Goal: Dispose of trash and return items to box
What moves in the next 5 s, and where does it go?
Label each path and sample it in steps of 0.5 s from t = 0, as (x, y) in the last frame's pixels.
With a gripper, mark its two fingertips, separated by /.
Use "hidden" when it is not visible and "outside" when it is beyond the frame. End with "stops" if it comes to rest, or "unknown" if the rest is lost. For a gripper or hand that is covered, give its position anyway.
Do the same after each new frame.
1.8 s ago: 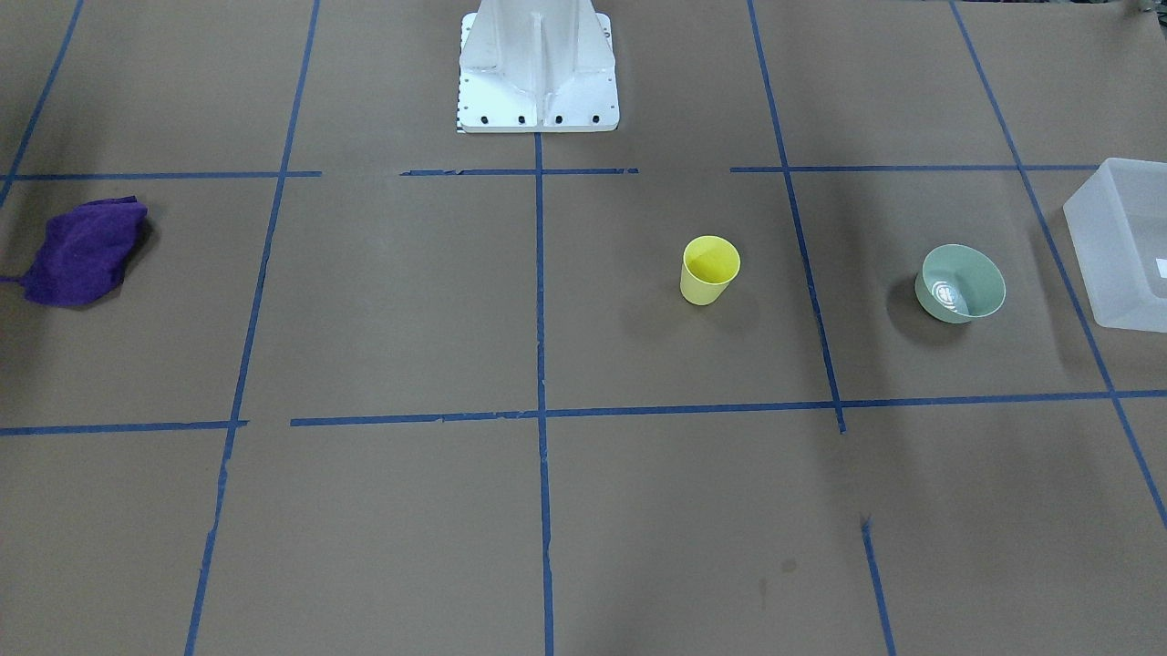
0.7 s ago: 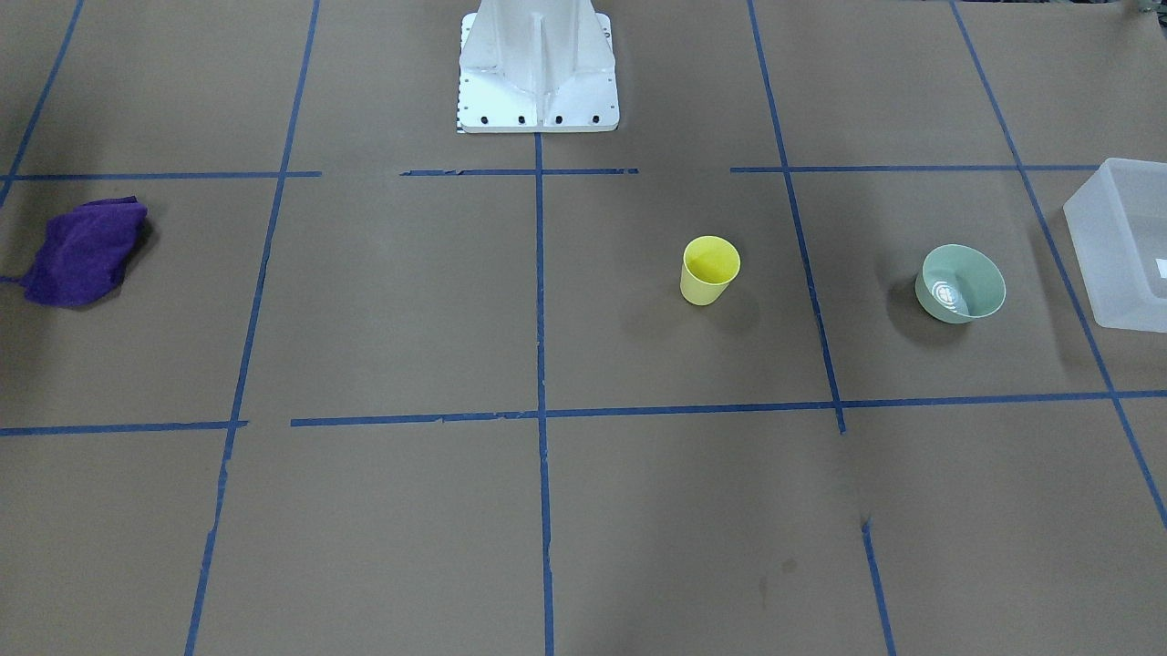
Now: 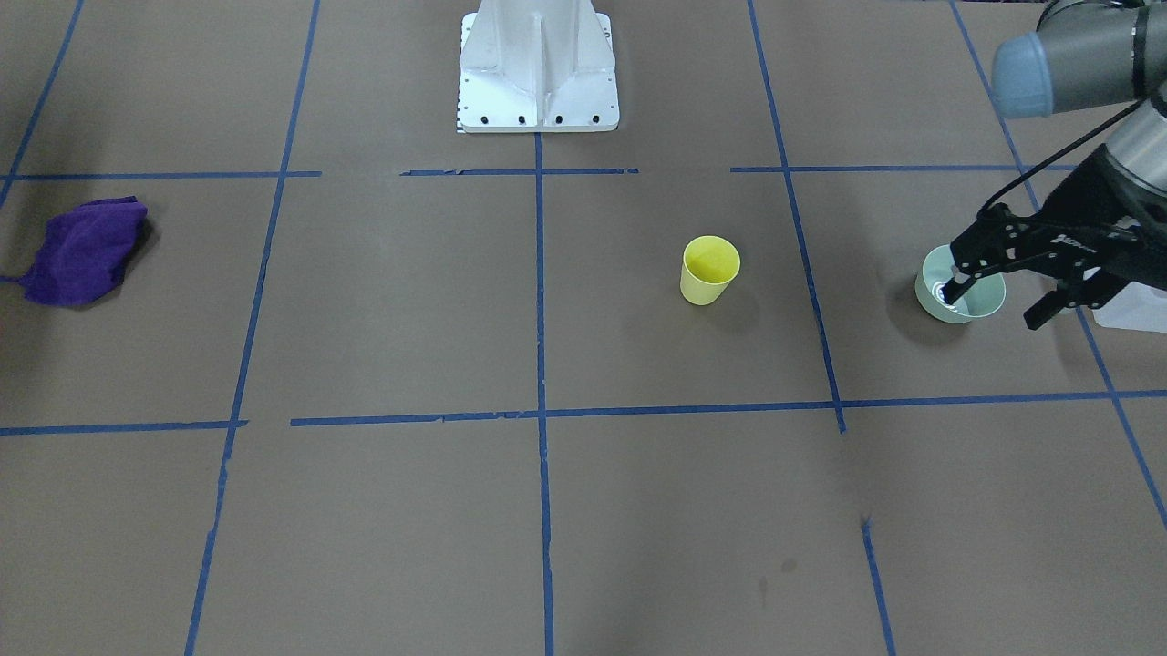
yellow cup: (709, 270) (709, 270) (709, 270) (709, 270) (709, 269) (709, 268) (778, 270) (913, 275) (1041, 279) hidden hidden
robot's left gripper: (1025, 322)/(948, 299) (848, 293)/(782, 280) (787, 275)/(726, 268) (771, 267)/(714, 261) (766, 272)/(716, 268) (744, 274)/(732, 273) (739, 260)/(737, 259) (861, 263)/(859, 263) (1101, 281)/(1098, 281) outside outside

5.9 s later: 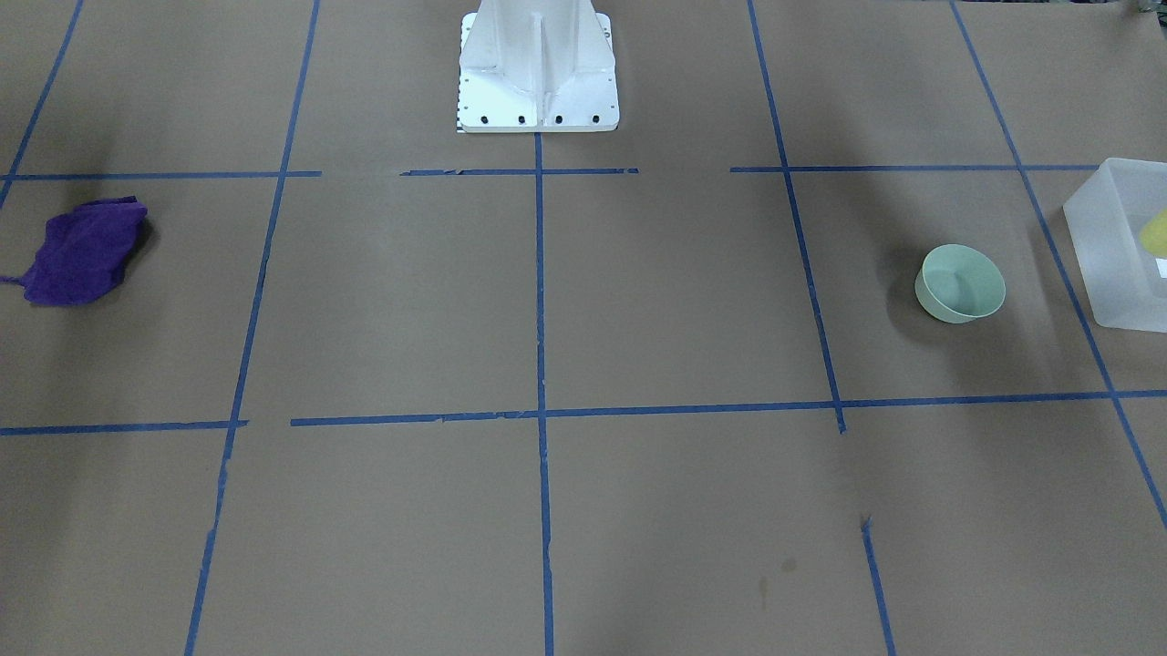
robot's left gripper: outside outside outside/(1165, 235) outside/(1153, 231) outside/(1149, 201) outside/(1163, 194) outside/(1147, 218) outside/(1099, 235) (1156, 271)/(1089, 254) (1142, 275)/(1076, 258) (1083, 289)/(1022, 278)
robot's right gripper: outside outside outside outside (8, 240)/outside (58, 258)/outside (106, 249)/(41, 245) (134, 238)/(70, 232) (117, 234)/(74, 229) (105, 232)/(99, 231) (81, 229)/(76, 229)

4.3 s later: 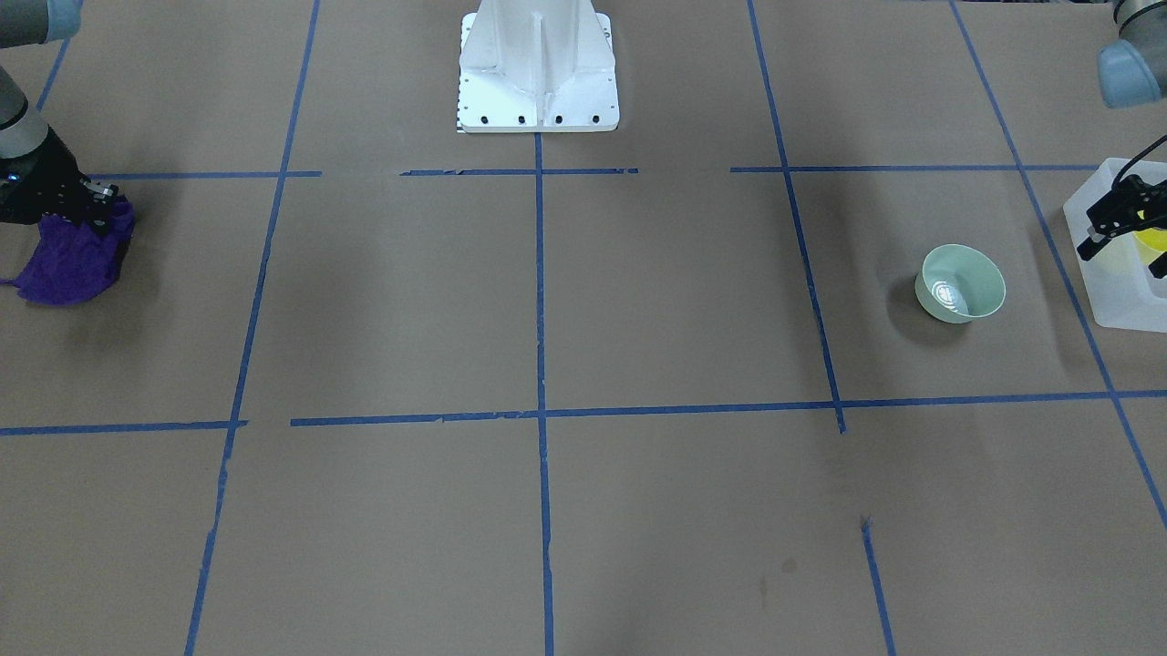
pale green bowl: (959, 284) (959, 284) (959, 284) (959, 284) (954, 276) (962, 248) (978, 208) (1035, 202) (1110, 211) hidden hidden
purple cloth: (77, 253) (81, 257) (62, 247) (30, 228) (11, 221) hidden hidden hidden hidden hidden hidden
robot's left gripper: (1150, 273)/(1084, 257) (1122, 280)/(1058, 265) (1061, 295)/(1004, 284) (1027, 293)/(977, 282) (983, 289)/(975, 287) (973, 241)/(971, 241) (998, 211)/(996, 211) (1040, 216)/(1039, 215) (1137, 223)/(1135, 223) outside outside
robot's right gripper: (110, 234)/(89, 231) (94, 233)/(88, 233) (72, 220)/(66, 219) (11, 201)/(5, 201) outside outside outside outside outside outside outside

